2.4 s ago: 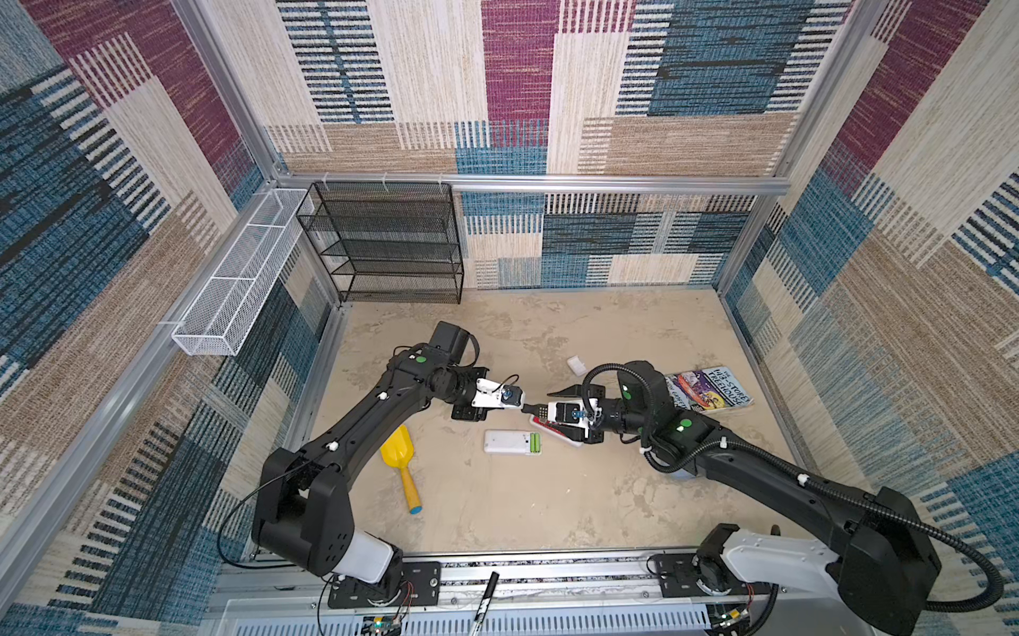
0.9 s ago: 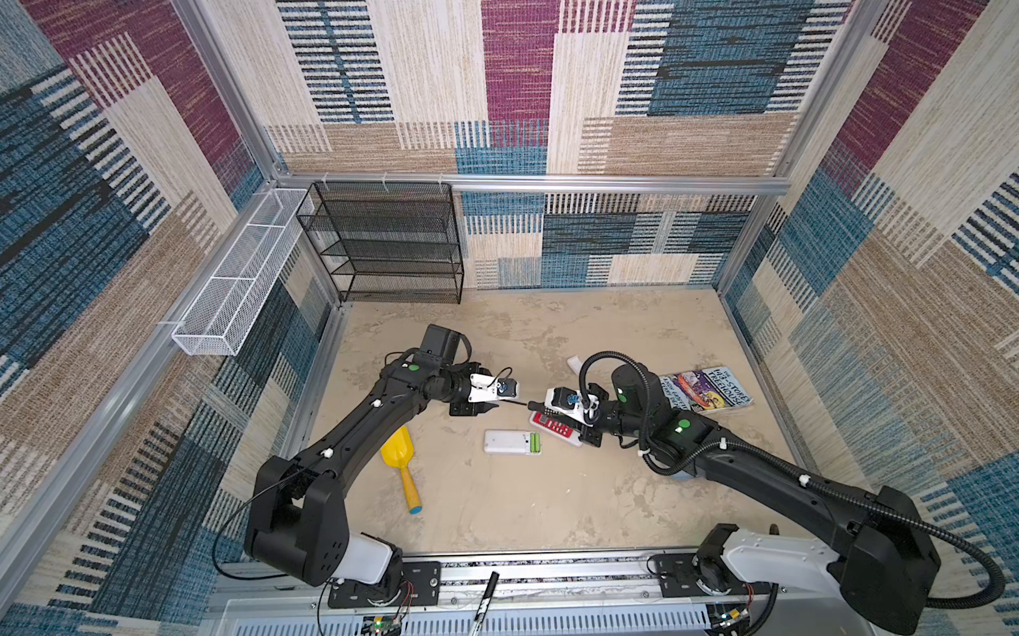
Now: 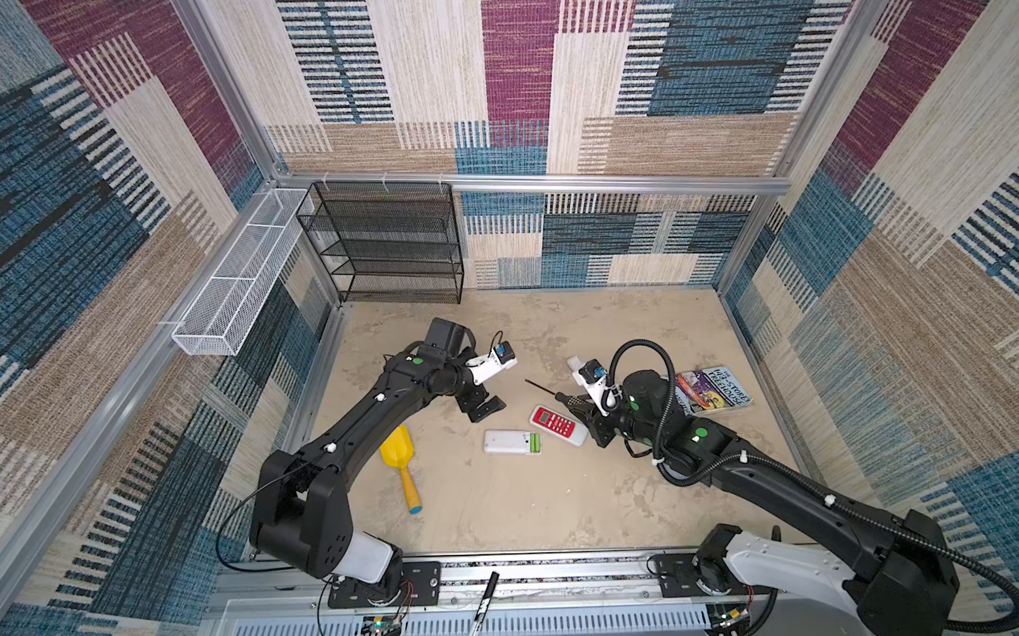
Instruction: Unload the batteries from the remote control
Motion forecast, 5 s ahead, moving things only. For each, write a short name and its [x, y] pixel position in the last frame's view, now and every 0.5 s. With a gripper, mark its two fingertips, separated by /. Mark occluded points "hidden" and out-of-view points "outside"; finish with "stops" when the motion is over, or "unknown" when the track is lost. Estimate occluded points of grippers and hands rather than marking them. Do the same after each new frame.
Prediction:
white remote control: [513, 442] [513, 442] [513, 442] [510, 440] [497, 428] stops
black and yellow screwdriver: [556, 394] [559, 393] [562, 391] [566, 389] [572, 385] [565, 404] [557, 418] [551, 427] [548, 432] stops
robot's left gripper: [485, 369]/[503, 404] [502, 411]/[501, 448] [506, 427]/[503, 456] [499, 434]/[498, 450] [483, 419]/[485, 438] stops
robot's right gripper: [570, 408]/[576, 401] [576, 411]/[583, 405] [577, 405]/[584, 399] [577, 401]/[585, 395] [581, 396]/[588, 391] [574, 412]/[581, 407] [567, 427]/[574, 421] [560, 435]/[567, 430] [558, 439]/[564, 434] stops

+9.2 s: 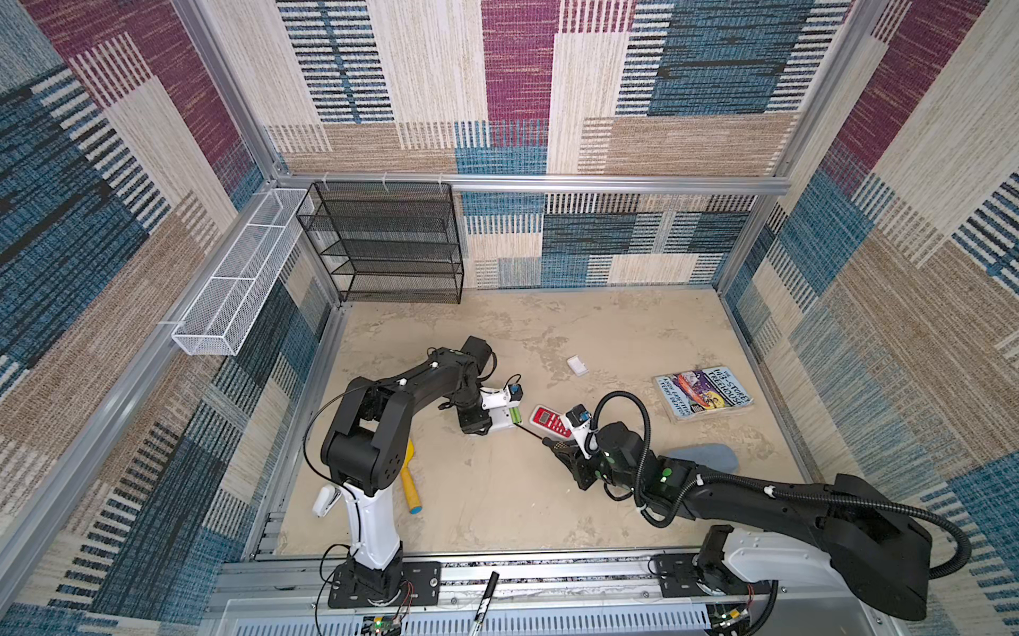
black and yellow screwdriver: [545, 442] [544, 443] [543, 444] [543, 445] [545, 439] [546, 433] [548, 428] [548, 428] [549, 429] [550, 427] [552, 416]
robot's left gripper: [479, 418]/[483, 438] [479, 418]/[483, 438] [479, 418]/[483, 438] [479, 418]/[483, 437] [479, 418]/[483, 438] [479, 418]/[483, 438] [479, 410]/[486, 445] [506, 393]/[510, 436] [521, 394]/[522, 418] [521, 410]/[521, 413] [522, 395]/[522, 398]
robot's right gripper: [557, 451]/[564, 445] [558, 450]/[565, 445] [558, 446]/[564, 440] [556, 458]/[563, 452] [561, 452]/[569, 447] [558, 444]/[566, 439] [558, 440]/[566, 435] [553, 433]/[560, 427] [550, 435]/[556, 428] [550, 433]/[556, 426] [556, 427]/[570, 413]

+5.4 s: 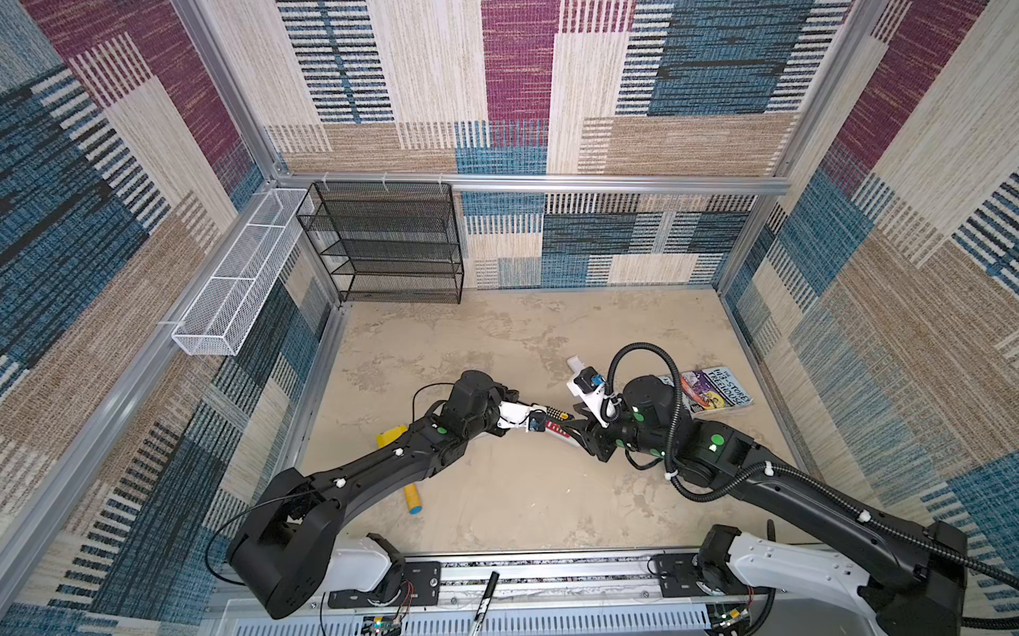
black and yellow screwdriver: [554, 415] [552, 413] [549, 412] [553, 413] [556, 415] [552, 418] [550, 424] [547, 430] [547, 438] stops
robot's left gripper: [516, 391]/[516, 393] [517, 390]/[517, 392] [515, 389]/[515, 391] [515, 366]/[516, 400] [495, 391]/[496, 433] [480, 406]/[487, 444] [480, 413]/[486, 445] [482, 415]/[486, 436] stops
robot's right gripper: [561, 425]/[574, 409] [556, 426]/[565, 413] [552, 423]/[557, 414] [555, 424]/[561, 416] [569, 431]/[576, 423] [569, 437]/[576, 430] [562, 443]/[569, 436] [563, 444]/[570, 438] [562, 453]/[569, 447] [563, 461]/[571, 455] [563, 461]/[571, 455]

